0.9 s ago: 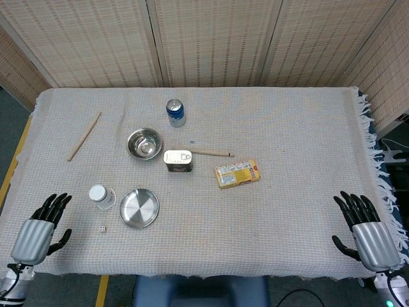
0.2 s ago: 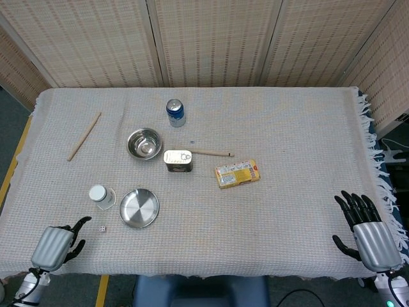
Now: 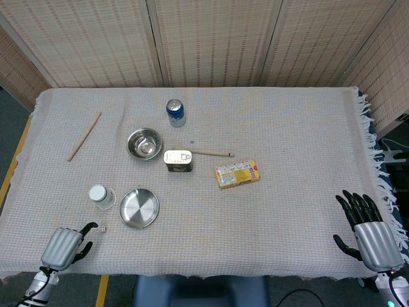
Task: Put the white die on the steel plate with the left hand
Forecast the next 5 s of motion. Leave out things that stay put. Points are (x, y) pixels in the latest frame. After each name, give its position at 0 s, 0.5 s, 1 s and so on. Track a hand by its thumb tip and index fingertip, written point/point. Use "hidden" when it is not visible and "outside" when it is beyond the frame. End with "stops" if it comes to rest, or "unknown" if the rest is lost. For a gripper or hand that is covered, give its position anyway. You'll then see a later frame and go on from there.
white die: (103, 229) (103, 229) (103, 229) (103, 229) (103, 228) (121, 216) (134, 211) stops
left robot hand: (91, 242)/(97, 226) (95, 239)/(100, 223) (98, 237)/(102, 223) (102, 235)/(105, 224) (102, 232)/(105, 224) (120, 220)/(123, 212) (131, 214)/(135, 201) (117, 212)/(122, 188) (100, 208)/(105, 177) (97, 205)/(102, 180) (97, 204)/(102, 183)

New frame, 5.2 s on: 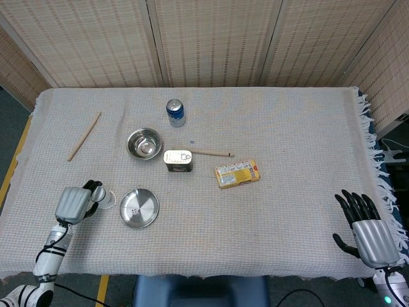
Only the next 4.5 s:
white paper cup: (104, 197) (111, 198) (134, 210) (130, 205) (132, 204) (130, 204) (131, 209) (127, 204) (123, 211) (95, 206)
left robot hand: (97, 203)/(102, 184) (104, 205)/(109, 185) (126, 217)/(134, 198) (123, 213)/(130, 193) (125, 211)/(132, 192) (124, 212)/(131, 192) (125, 216)/(132, 195) (120, 212)/(127, 191) (116, 218)/(122, 197) (88, 214)/(92, 193)

